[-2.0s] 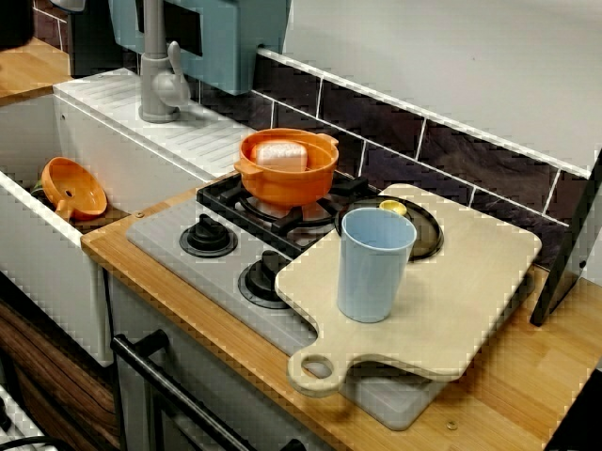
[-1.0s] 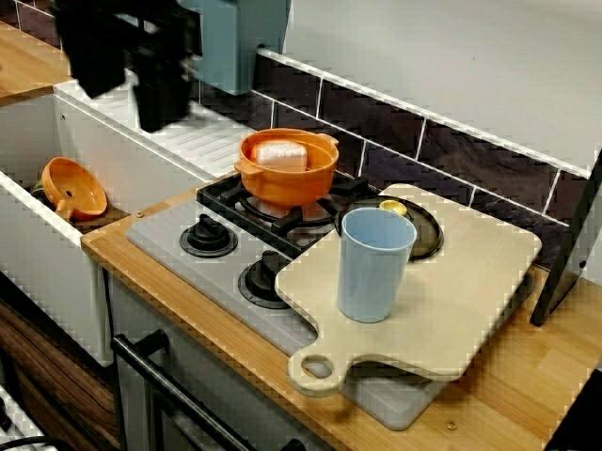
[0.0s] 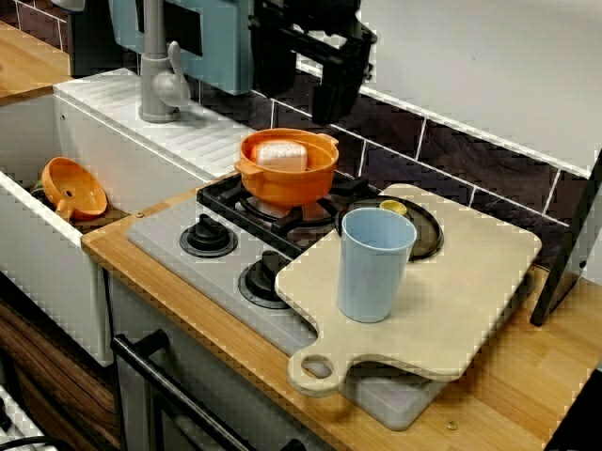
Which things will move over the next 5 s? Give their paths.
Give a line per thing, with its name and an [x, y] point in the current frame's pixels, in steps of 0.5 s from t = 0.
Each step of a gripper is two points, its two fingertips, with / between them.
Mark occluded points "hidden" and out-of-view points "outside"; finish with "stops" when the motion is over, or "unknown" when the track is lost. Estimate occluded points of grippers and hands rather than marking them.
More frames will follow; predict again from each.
black robot gripper: [270, 96]/[321, 124] [308, 139]/[358, 167] [336, 158]/[386, 185] [352, 171]/[403, 197] [361, 180]/[410, 205] [367, 188]/[416, 213] [363, 195]/[414, 219] [353, 206]/[405, 228] [349, 210]/[403, 232] [349, 201]/[403, 223] [355, 197]/[409, 219]

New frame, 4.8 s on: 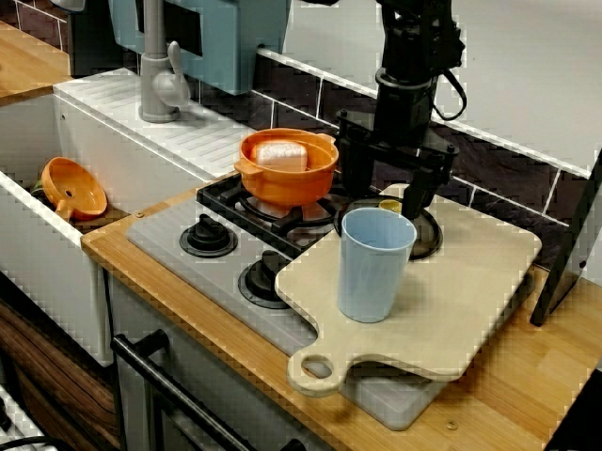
glass pot lid with yellow knob: [388, 228] [388, 228] [388, 228] [380, 225] [372, 220] [365, 201] [362, 186] [344, 163] [310, 143] [285, 120] [277, 115]
black robot gripper: [355, 196]/[408, 218] [356, 199]/[411, 221] [367, 204]/[407, 220] [368, 205]/[399, 218] [360, 202]/[390, 212] [353, 182]/[383, 194] [349, 165]/[380, 176] [329, 143]/[361, 152] [296, 124]/[328, 133] [269, 102]/[301, 110] [262, 97]/[293, 105]

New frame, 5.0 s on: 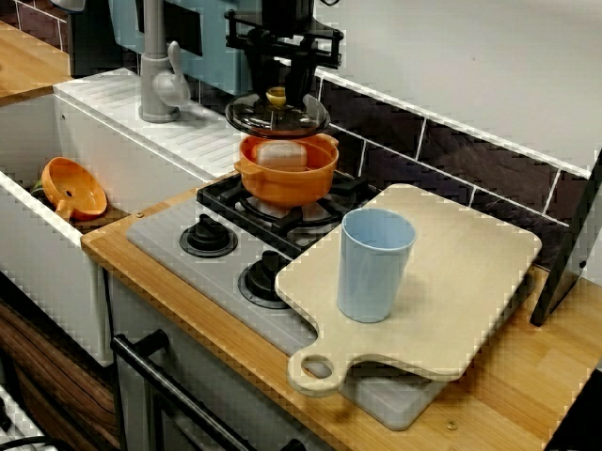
glass pot lid with yellow knob: [277, 115] [283, 126] [287, 133] [287, 135] [286, 138] [284, 139] [283, 138] [283, 140] [280, 144] stops
black robot gripper: [262, 97]/[293, 105] [269, 109]/[299, 118] [274, 116]/[303, 125] [274, 118]/[303, 127] [272, 120]/[302, 129] [271, 120]/[301, 129] [271, 120]/[301, 129] [270, 121]/[301, 131] [266, 122]/[301, 132] [259, 120]/[309, 133] [262, 119]/[315, 135]

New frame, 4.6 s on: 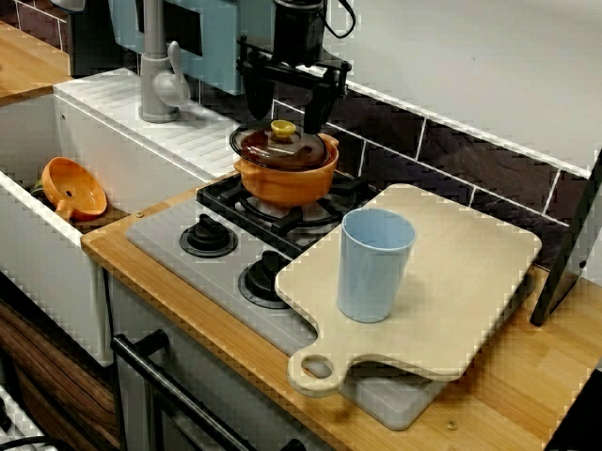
black robot gripper: [258, 119]/[311, 133] [263, 119]/[316, 135] [268, 119]/[321, 136] [274, 119]/[326, 138] [270, 120]/[324, 139] [264, 134]/[321, 158] [260, 152]/[320, 180] [257, 181]/[320, 214] [255, 210]/[320, 248] [257, 243]/[320, 284] [262, 281]/[324, 323]

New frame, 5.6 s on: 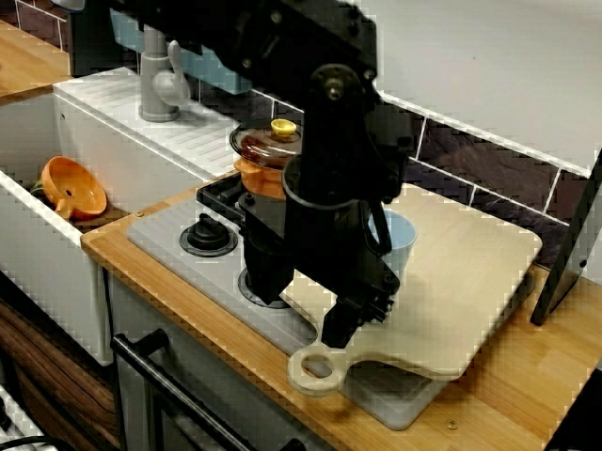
light blue cup: [375, 264] [375, 264] [375, 264] [376, 264] [378, 259] [383, 245] [388, 232] [395, 221] [402, 213] [408, 205] [414, 198]
black robot gripper: [268, 303]/[333, 347] [275, 315]/[340, 359] [286, 333]/[345, 375] [304, 319]/[364, 358] [317, 305]/[377, 342] [324, 289]/[383, 323] [331, 273]/[390, 304] [341, 262]/[398, 291] [352, 254]/[408, 281] [361, 246]/[416, 272] [366, 238]/[421, 263]

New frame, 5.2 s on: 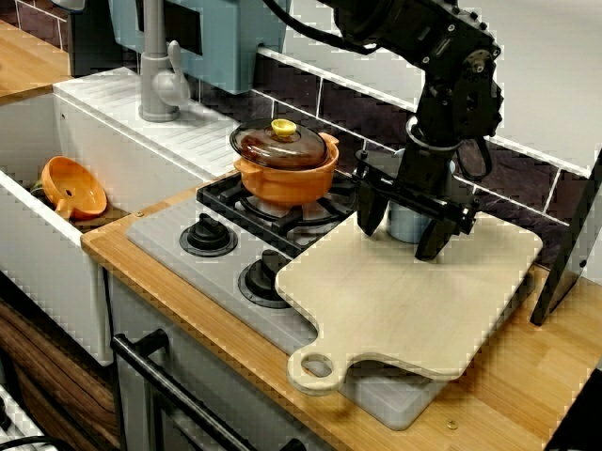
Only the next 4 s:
light blue cup: [417, 195] [415, 186] [412, 179] stops
black robot gripper: [369, 235]/[423, 259] [366, 220]/[421, 244] [365, 210]/[420, 233] [356, 208]/[412, 230] [341, 184]/[399, 204] [335, 156]/[394, 175] [340, 125]/[400, 140] [347, 113]/[408, 127] [352, 129]/[411, 142]

